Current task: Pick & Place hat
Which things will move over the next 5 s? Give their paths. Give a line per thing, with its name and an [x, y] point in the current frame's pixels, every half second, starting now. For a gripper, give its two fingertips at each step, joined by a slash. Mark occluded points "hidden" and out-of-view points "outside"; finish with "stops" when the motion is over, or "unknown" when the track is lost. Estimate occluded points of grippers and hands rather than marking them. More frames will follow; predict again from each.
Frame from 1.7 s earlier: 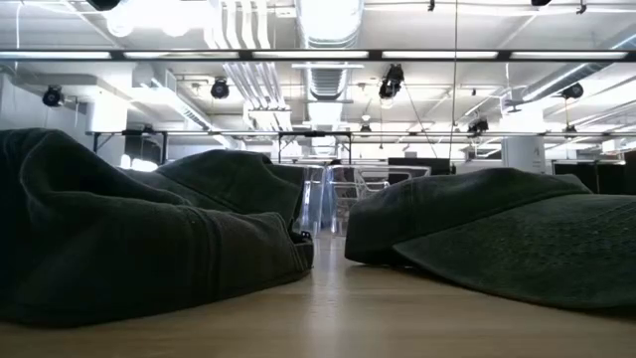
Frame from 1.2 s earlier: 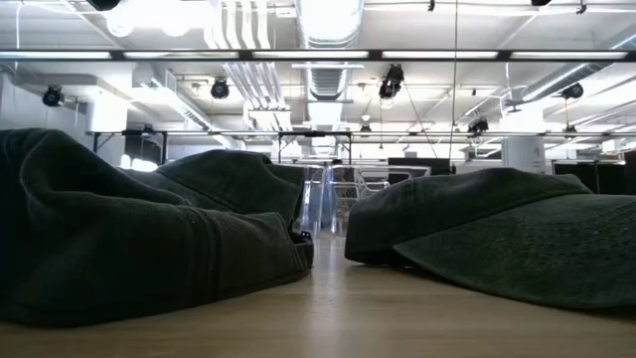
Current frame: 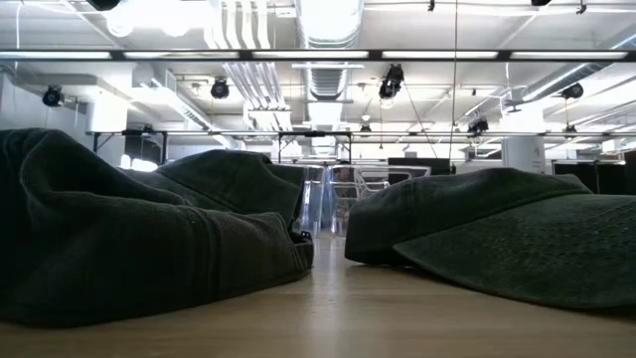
robot's right gripper: outside outside outside outside outside outside outside outside [551, 61]/[533, 85] [577, 8]/[549, 43] [584, 70]/[545, 89]

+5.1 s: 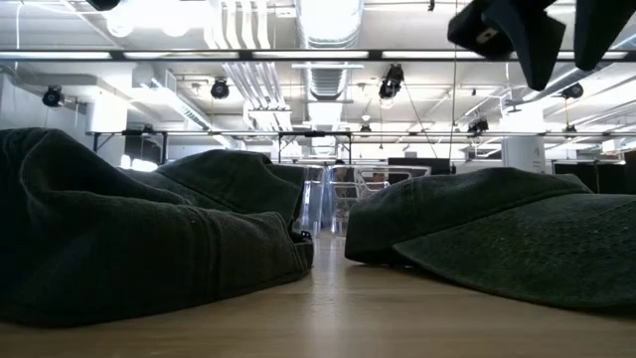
dark green baseball cap: [502, 237] [502, 237] [502, 237] [500, 236] [493, 233] [486, 229] [479, 227] [448, 227] [386, 134] [373, 130] [373, 154]
dark green baseball cap: [221, 194] [221, 194] [221, 194] [221, 194] [221, 194] [221, 194] [221, 194] [221, 194] [215, 166] [217, 167] [221, 177]
robot's right gripper: [584, 70]/[542, 88] outside outside outside [613, 187]/[576, 176] outside/[600, 154] [606, 233]/[538, 192] [498, 245]/[477, 212] [419, 72]/[419, 72] [396, 24]/[396, 24] [378, 128]/[378, 128]

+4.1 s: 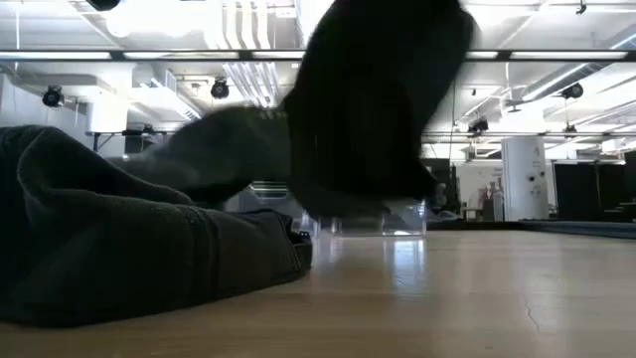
dark green baseball cap: [373, 111] [373, 135] [373, 158] [373, 178] [372, 186] stops
dark green baseball cap: [214, 159] [218, 169] [221, 179] [225, 187] [225, 187] [225, 187] [225, 187] [225, 187] [225, 187] [225, 187] [234, 186]
robot's left gripper: outside outside outside outside outside outside [242, 18]/[242, 18] [214, 72]/[214, 72] [130, 131]/[131, 129] [116, 180]/[117, 170] [114, 205]/[114, 194]
robot's right gripper: [408, 19]/[408, 19] [389, 47]/[389, 47] [377, 142]/[377, 142] [371, 159]/[371, 159] [371, 154]/[373, 150] [386, 124]/[386, 123] [415, 88]/[417, 103] [398, 105]/[404, 123] [358, 125]/[371, 147] [298, 155]/[318, 184] [263, 220]/[288, 244]

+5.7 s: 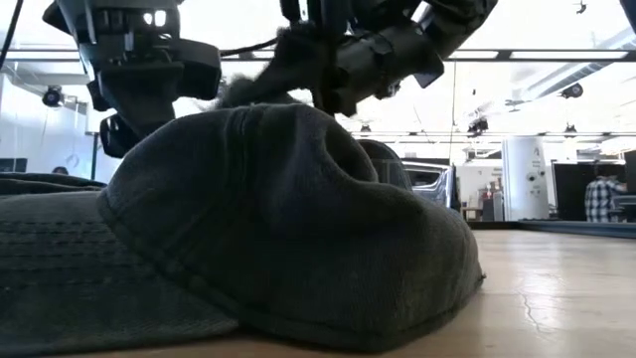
dark green baseball cap: [372, 187] [372, 187] [372, 187] [372, 187] [372, 187] [376, 188] [384, 189] [389, 189] [396, 191] stops
dark green baseball cap: [266, 134] [288, 100] [314, 64] [340, 115] [357, 152] [366, 156] [373, 152] [377, 163] [374, 179] stops
robot's left gripper: [175, 180]/[178, 162] [195, 129]/[199, 104] [227, 57]/[232, 32] [229, 68]/[235, 44] [228, 68]/[235, 43] [228, 68]/[235, 43] [228, 68]/[235, 43] [228, 68]/[235, 43] [225, 68]/[231, 43] [95, 84]/[83, 46] outside
robot's right gripper: [235, 109]/[247, 147] [269, 104]/[269, 105] [318, 13]/[318, 14] [331, 73]/[331, 73] [351, 127]/[351, 127] [363, 113]/[360, 118] [358, 91]/[352, 99] [368, 86]/[362, 98] [356, 14]/[351, 34] [393, 62]/[399, 83] [365, 69]/[374, 95]

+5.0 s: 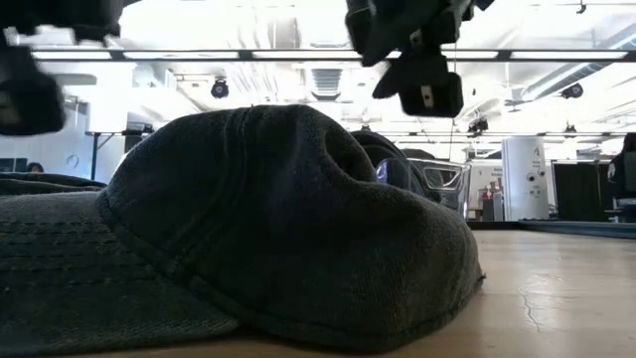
dark grey baseball cap: [243, 235] [243, 235] [279, 245] [234, 214] [214, 144] [207, 60] [246, 172] [258, 192] stops
dark grey baseball cap: [55, 216] [55, 216] hidden [55, 216] [55, 216] [55, 216] [55, 216] [55, 216] [61, 217] [90, 223] [119, 229]
robot's left gripper: outside outside outside/[17, 176] [149, 129]/[166, 79] [178, 53]/[179, 50] [203, 30]/[203, 29] [225, 121]/[226, 119] [224, 149]/[237, 140] [160, 110]/[174, 97] [11, 177]/[27, 168] [144, 237]/[170, 215]
robot's right gripper: [365, 69]/[374, 95] [351, 125]/[367, 154] [312, 196]/[331, 224] [244, 176]/[265, 207] [310, 54]/[320, 78] [370, 33]/[379, 44] [378, 48]/[388, 59] [378, 50]/[389, 61] [383, 51]/[393, 63] [361, 46]/[370, 64] [393, 76]/[403, 97]

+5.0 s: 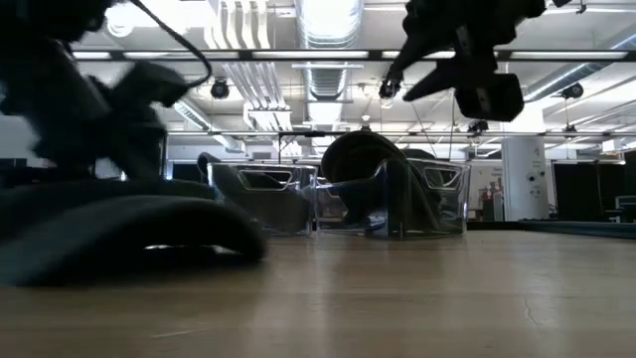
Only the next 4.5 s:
dark grey baseball cap: [119, 229] [167, 227] [214, 226] [250, 223] [232, 217] [207, 220] [203, 222] [217, 225] [225, 213] [227, 199]
robot's left gripper: [144, 237]/[170, 215] [180, 167]/[198, 133] [141, 218]/[161, 206] [142, 222]/[163, 210] [212, 171]/[231, 158] [177, 111]/[196, 88] outside/[19, 34] [66, 238]/[115, 181] [142, 189]/[174, 144] [163, 151]/[165, 147]
robot's right gripper: [393, 76]/[403, 97] [422, 113]/[433, 133] [409, 179]/[420, 194] [341, 212]/[354, 224] [203, 148]/[214, 173] [228, 114]/[238, 125] [251, 207]/[262, 215] [267, 220]/[278, 230] [246, 193]/[258, 211] [271, 142]/[276, 165]

